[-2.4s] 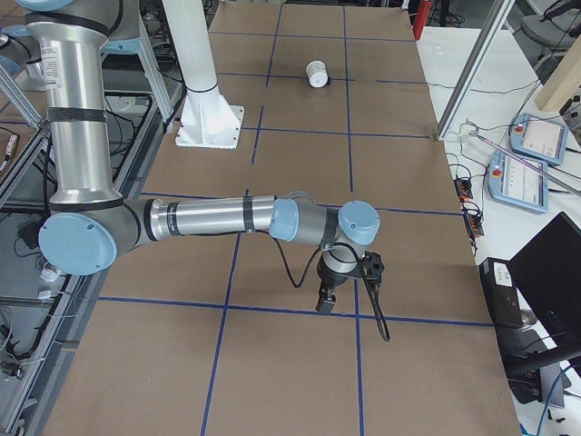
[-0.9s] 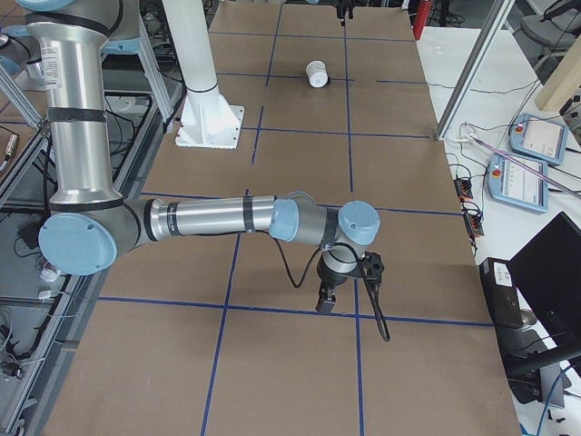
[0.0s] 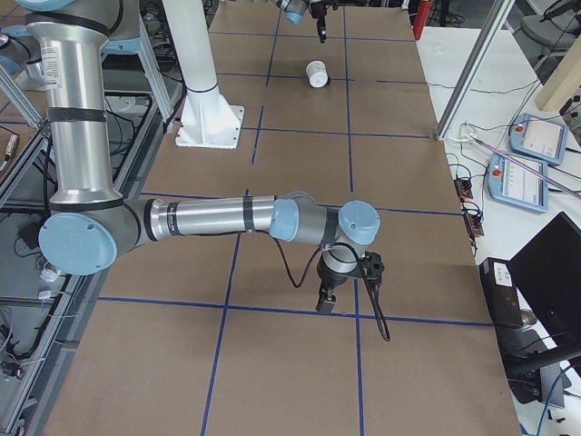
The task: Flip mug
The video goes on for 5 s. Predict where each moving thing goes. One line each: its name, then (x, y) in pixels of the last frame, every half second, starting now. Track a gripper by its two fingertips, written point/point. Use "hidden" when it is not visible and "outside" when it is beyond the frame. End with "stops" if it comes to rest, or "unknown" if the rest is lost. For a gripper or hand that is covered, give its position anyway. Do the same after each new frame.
white mug with black handle: (317, 74) (317, 74) (317, 74) (317, 74) (314, 72) (312, 71) (310, 70) (316, 76) (322, 81) (326, 91) (331, 101)
robot's left gripper: (319, 47)/(320, 44) (313, 60)/(317, 54) (312, 65)/(317, 57) (312, 70)/(316, 62) (311, 73)/(316, 65) (313, 73)/(314, 71) (308, 68)/(308, 68) (310, 71)/(310, 71) (320, 83)/(321, 83) (328, 95)/(329, 95) (330, 108)/(329, 109)

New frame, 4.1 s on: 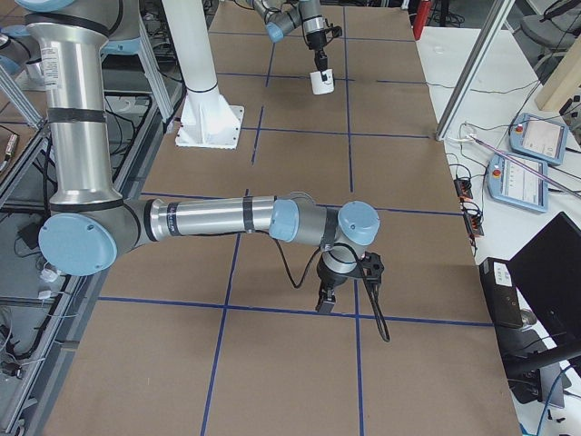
white mug with black handle: (322, 82) (327, 92) (331, 102) (330, 109) (325, 115) (319, 120) (316, 123) stops
robot's left gripper: (321, 84)/(322, 84) (329, 96)/(329, 96) (329, 110)/(329, 111) (322, 121)/(321, 122) (319, 124)/(319, 124) (313, 127)/(312, 128) (307, 129)/(305, 132) (308, 122)/(300, 134) (321, 100)/(314, 112) (345, 67)/(338, 77) (354, 45)/(346, 54)

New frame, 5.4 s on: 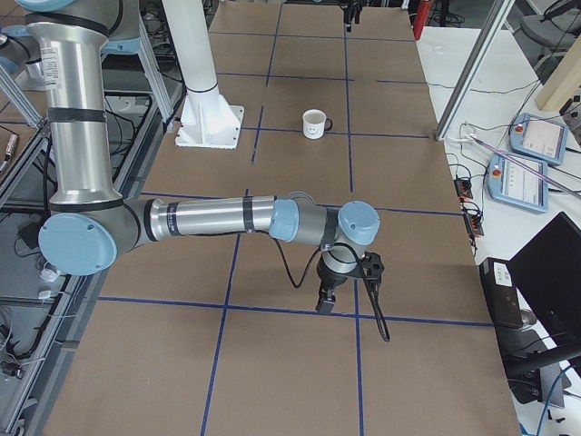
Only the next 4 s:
robot's left gripper: (352, 28)/(345, 36) (340, 10)/(335, 17) (330, 3)/(327, 10) outside/(328, 3) outside stops

